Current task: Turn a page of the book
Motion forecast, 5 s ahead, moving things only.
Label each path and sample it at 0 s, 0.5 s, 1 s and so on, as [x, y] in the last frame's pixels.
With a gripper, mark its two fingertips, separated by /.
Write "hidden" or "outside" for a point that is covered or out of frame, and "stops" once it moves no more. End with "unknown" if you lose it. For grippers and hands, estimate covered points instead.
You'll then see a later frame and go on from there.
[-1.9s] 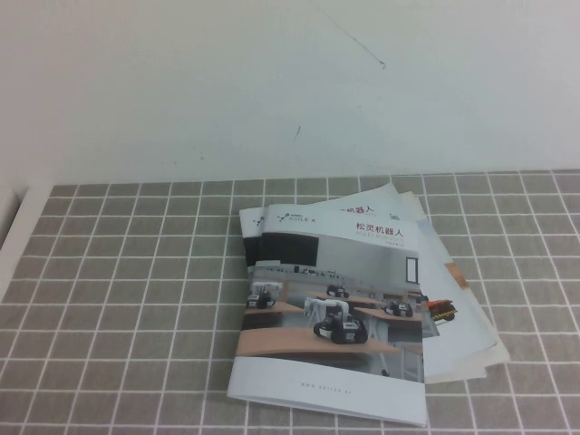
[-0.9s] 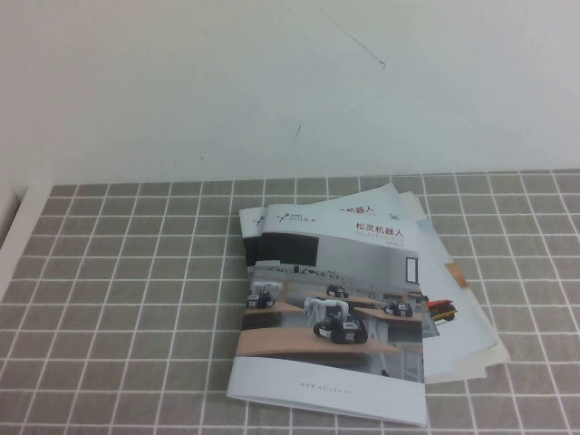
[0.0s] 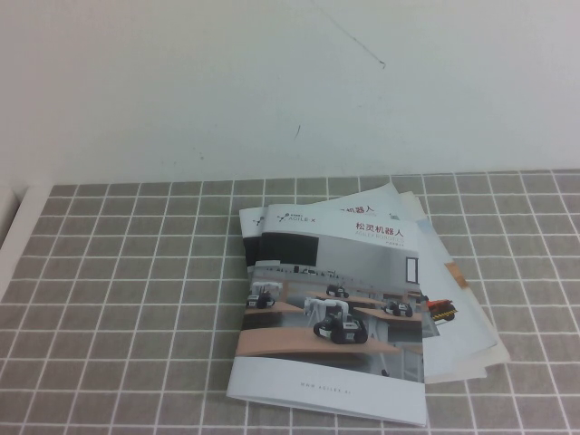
robot's left gripper: outside outside outside outside [142, 292]/[142, 292] [225, 333]/[225, 333] [239, 349]/[239, 349] [243, 364]/[243, 364] [249, 364]/[249, 364] stops
robot's right gripper: outside outside outside outside outside [505, 344]/[517, 342] [465, 344]/[477, 345] [446, 345]/[460, 346] [427, 346]/[444, 349] [414, 361]/[429, 364] [409, 350]/[424, 352]

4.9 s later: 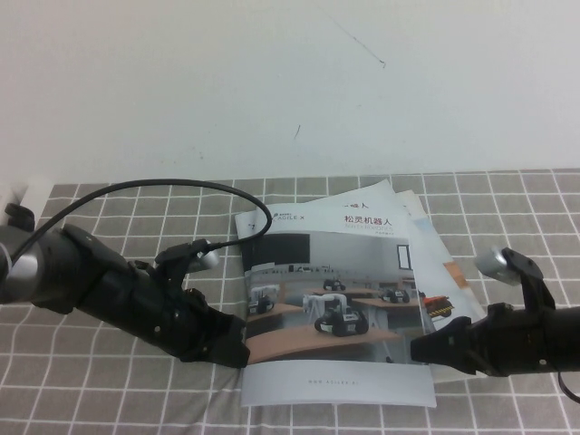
white robot brochure: [334, 306] [333, 303] [332, 296] [331, 289] [332, 290] [332, 289] [336, 298] [340, 307] stops
robot's right gripper: [410, 352]/[425, 354] [398, 345]/[411, 347] [381, 313]/[390, 315] [375, 255]/[383, 258] [334, 287]/[344, 283] [279, 226]/[282, 221] [298, 257]/[309, 250] [401, 319]/[421, 312] [396, 310]/[416, 308] [409, 329]/[429, 326] [407, 327]/[427, 325]

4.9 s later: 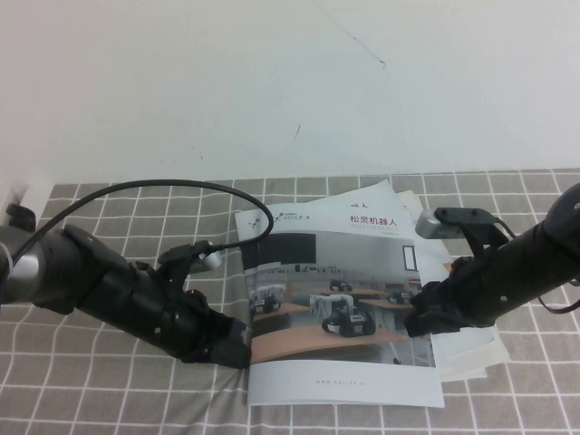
white robot brochure: [340, 307] [340, 306] [340, 306] [328, 299] [323, 287] [316, 277] [314, 279] [311, 279] [308, 279] [304, 279] [234, 288]
robot's left gripper: [254, 365]/[254, 365] [254, 365]/[254, 365] [254, 365]/[254, 365] [253, 366]/[253, 366] [253, 366]/[253, 366] [253, 366]/[253, 366] [254, 367]/[254, 367] [254, 366]/[254, 366] [254, 363]/[254, 363] [248, 208]/[248, 208] [226, 170]/[226, 170]
robot's right gripper: [409, 329]/[429, 326] [401, 322]/[422, 321] [403, 327]/[424, 326] [385, 313]/[404, 313] [351, 274]/[368, 276] [322, 240]/[331, 240] [290, 262]/[298, 256] [270, 267]/[278, 260] [269, 273]/[276, 267] [241, 278]/[251, 267] [211, 297]/[225, 284]

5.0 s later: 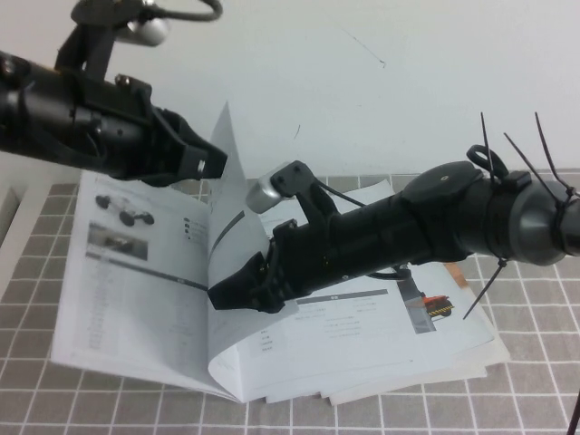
white robot brochure: [234, 288] [228, 298] [231, 305] stops
robot's left gripper: [226, 170]/[226, 170] [211, 247]/[211, 247] [238, 298]/[238, 298] [210, 347]/[210, 347] [207, 343]/[207, 343] [162, 232]/[162, 232] outside outside outside outside outside
robot's right gripper: [211, 297]/[225, 284] [326, 248]/[342, 238] [360, 216]/[378, 204] [348, 300]/[349, 299] [383, 336]/[383, 336] [417, 198]/[417, 198] outside outside outside stops

